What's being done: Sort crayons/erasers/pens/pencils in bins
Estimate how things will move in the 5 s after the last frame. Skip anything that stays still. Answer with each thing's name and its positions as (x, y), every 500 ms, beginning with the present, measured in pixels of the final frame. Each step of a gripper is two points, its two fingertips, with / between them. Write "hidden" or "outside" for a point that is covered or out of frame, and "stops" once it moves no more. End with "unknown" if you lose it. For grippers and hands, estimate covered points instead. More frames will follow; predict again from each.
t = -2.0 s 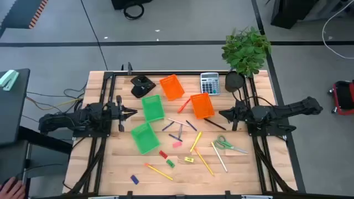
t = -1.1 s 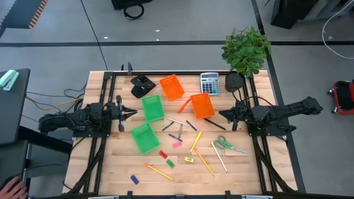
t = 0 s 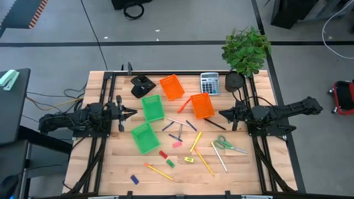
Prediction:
robot's left gripper: (138, 111)/(138, 112) (138, 111)/(138, 112) (137, 109)/(138, 111) (121, 90)/(120, 91) (151, 83)/(152, 84) (196, 79)/(197, 79) (179, 95)/(180, 96) (173, 103)/(177, 107) (178, 108)/(182, 112) (177, 109)/(181, 112) (179, 111)/(180, 113)
robot's right gripper: (219, 112)/(219, 112) (219, 112)/(219, 112) (219, 112)/(219, 112) (219, 112)/(219, 112) (219, 112)/(219, 112) (219, 111)/(219, 111) (220, 106)/(220, 106) stops

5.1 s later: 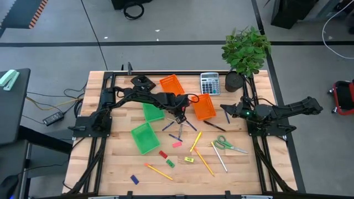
robot's left gripper: (179, 111)/(180, 113) (178, 106)/(179, 108) (180, 97)/(181, 98) (181, 103)/(184, 107) (181, 107)/(184, 111) (181, 110)/(183, 114) (180, 114)/(180, 116) (176, 108)/(177, 110) (170, 101)/(171, 103) (152, 106)/(154, 107) (151, 108)/(153, 108)
robot's right gripper: (220, 105)/(220, 105) (220, 105)/(220, 105) (220, 106)/(220, 106) (220, 106)/(220, 106) (220, 107)/(220, 107) (219, 112)/(219, 112) (222, 105)/(222, 105) (225, 96)/(225, 96) (219, 107)/(219, 107) (215, 108)/(215, 108) (214, 106)/(214, 106)

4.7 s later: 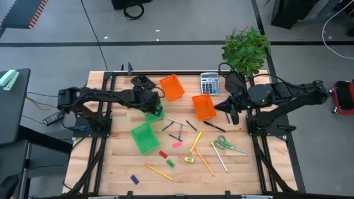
black pen: (215, 125) (215, 125) (215, 125) (215, 125) (215, 125) (215, 125) (210, 120) (204, 113) (199, 107) (191, 83) (187, 77)
robot's left gripper: (151, 108)/(153, 109) (151, 107)/(155, 108) (160, 93)/(164, 96) (159, 85)/(163, 88) (159, 86)/(162, 89) (159, 87)/(163, 89) (163, 84)/(166, 86) (163, 83)/(166, 86) (168, 82)/(171, 85) (181, 75)/(183, 78) (185, 74)/(188, 77)
robot's right gripper: (214, 108)/(214, 108) (214, 105)/(214, 105) (208, 118)/(209, 117) (217, 126)/(218, 123) (219, 131)/(221, 127) (219, 131)/(220, 128) (219, 130)/(219, 128) (214, 129)/(214, 128) (203, 113)/(203, 112) (194, 87)/(194, 86) (189, 87)/(189, 86)

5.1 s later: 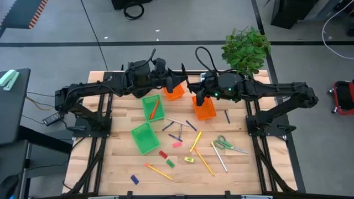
black pen: (186, 77) (186, 78) (186, 79) (174, 80) (156, 94) (151, 105) (154, 107) stops
robot's left gripper: (186, 74)/(188, 77) (187, 76)/(188, 77) (187, 76)/(188, 77) (183, 74)/(184, 75) (150, 94)/(151, 95) (155, 100)/(156, 101) (154, 101)/(159, 103) (156, 83)/(160, 88) (148, 78)/(151, 83) (145, 78)/(148, 82) (145, 79)/(148, 83)
robot's right gripper: (188, 86)/(189, 85) (187, 86)/(188, 85) (186, 88)/(187, 87) (186, 93)/(189, 89) (199, 96)/(203, 92) (199, 99)/(203, 96) (200, 101)/(203, 97) (188, 114)/(191, 110) (176, 118)/(178, 113) (177, 124)/(179, 119) (178, 124)/(179, 120)

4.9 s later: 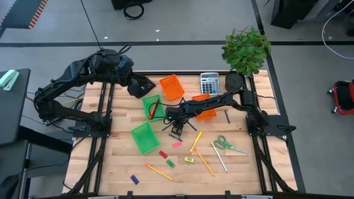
blue crayon: (191, 125) (194, 124) (196, 122) stops
robot's left gripper: (145, 79)/(148, 83) (146, 82)/(148, 86) (146, 81)/(148, 85) (145, 79)/(148, 84) (144, 80)/(147, 85) (145, 82)/(148, 87) (151, 84)/(154, 89) (154, 85)/(157, 90) (149, 80)/(153, 86) (168, 98)/(169, 104) (177, 119)/(176, 124)
robot's right gripper: (177, 124)/(179, 120) (180, 123)/(180, 122) (180, 112)/(180, 112) (185, 123)/(186, 119) (187, 125)/(188, 121) (188, 127)/(189, 123) (189, 127)/(189, 125) (188, 124)/(188, 123) (187, 117)/(187, 117) (199, 108)/(200, 106) (212, 106)/(213, 104)

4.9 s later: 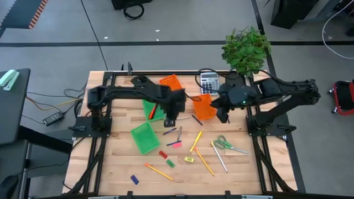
robot's left gripper: (176, 116)/(176, 121) (176, 115)/(176, 119) (177, 118)/(177, 122) (176, 117)/(176, 121) (190, 102)/(189, 106) (185, 106)/(184, 110) (185, 111)/(185, 114) (184, 114)/(184, 116) (183, 108)/(183, 109) (178, 104)/(178, 107) (173, 109)/(173, 114)
robot's right gripper: (210, 105)/(212, 103) (216, 116)/(217, 114) (219, 116)/(220, 114) stops

